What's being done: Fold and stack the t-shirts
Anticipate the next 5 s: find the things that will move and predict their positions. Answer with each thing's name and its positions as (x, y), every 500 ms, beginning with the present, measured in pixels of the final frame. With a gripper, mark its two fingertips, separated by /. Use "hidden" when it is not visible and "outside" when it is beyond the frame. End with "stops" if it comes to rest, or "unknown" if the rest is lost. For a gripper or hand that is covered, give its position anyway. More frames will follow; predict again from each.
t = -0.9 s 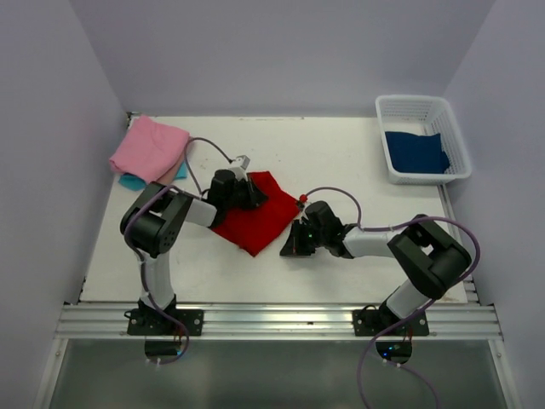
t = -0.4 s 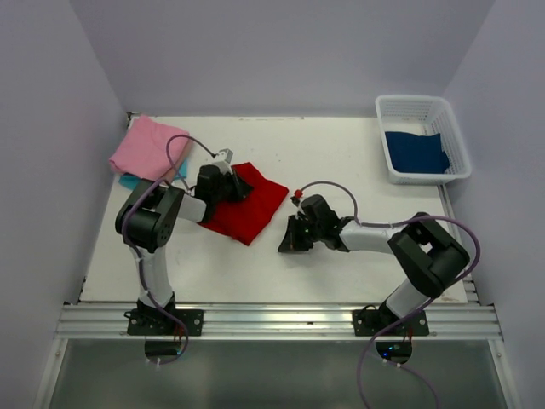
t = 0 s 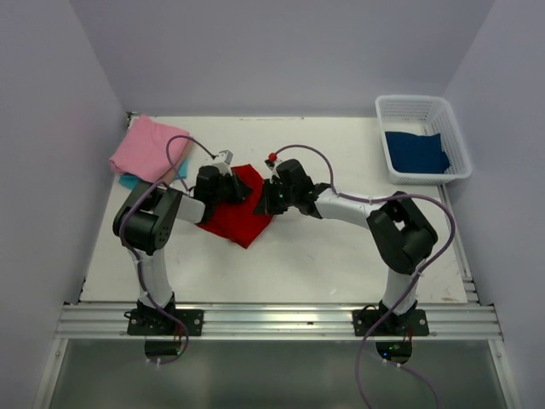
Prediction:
red folded t-shirt: (241, 206) (241, 213) (242, 217) (242, 217) (242, 217) (242, 217) (244, 217) (251, 234) (250, 250) stops
left gripper: (253, 189)/(250, 193) (250, 190)/(248, 193) (243, 188)/(241, 191) (223, 174)/(221, 179) (231, 203)/(228, 208) (215, 216)/(213, 220) (233, 234)/(231, 239) (236, 252)/(234, 257) (226, 258)/(225, 269) (224, 237)/(235, 265) (230, 233)/(246, 255)
right gripper: (254, 211)/(257, 214) (262, 219)/(266, 222) (269, 225)/(272, 229) (269, 226)/(272, 229) (269, 226)/(272, 229) (269, 226)/(272, 229) (270, 226)/(273, 229) (266, 252)/(270, 254) (258, 272)/(262, 273) stops

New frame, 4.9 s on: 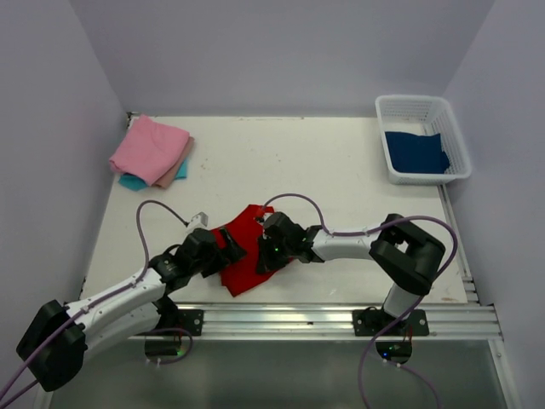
red folded t-shirt: (250, 250) (260, 248) (260, 234) (236, 197) (190, 127) (162, 128) (147, 139) (148, 143) (148, 145) stops
left gripper: (225, 228)/(245, 254) (246, 247)/(249, 257) (252, 237)/(249, 241) (235, 197)/(233, 202) (194, 130)/(191, 135) (159, 135)/(156, 140) (140, 145)/(138, 150) (130, 131)/(148, 142) (117, 124)/(150, 138) (109, 108)/(145, 121) (112, 116)/(148, 129)
right gripper: (256, 271)/(261, 273) (256, 271)/(261, 273) (271, 259)/(283, 258) (292, 256)/(312, 252) (308, 274)/(328, 269) (312, 277)/(331, 272) (313, 278)/(332, 274) stops

